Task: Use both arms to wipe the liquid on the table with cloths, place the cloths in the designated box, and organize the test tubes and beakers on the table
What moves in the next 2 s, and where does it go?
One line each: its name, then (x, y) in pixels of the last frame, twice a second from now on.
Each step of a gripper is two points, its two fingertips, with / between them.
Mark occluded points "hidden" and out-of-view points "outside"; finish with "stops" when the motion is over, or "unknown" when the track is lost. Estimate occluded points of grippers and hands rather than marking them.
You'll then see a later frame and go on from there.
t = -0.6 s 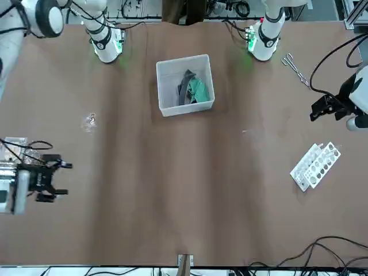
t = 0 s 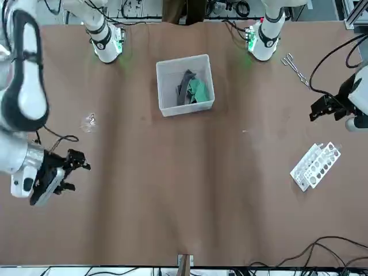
left gripper: (90, 168)/(75, 189) (67, 142)/(43, 156) (46, 114)/(17, 121) (45, 116)/(18, 121) (44, 117)/(16, 121)

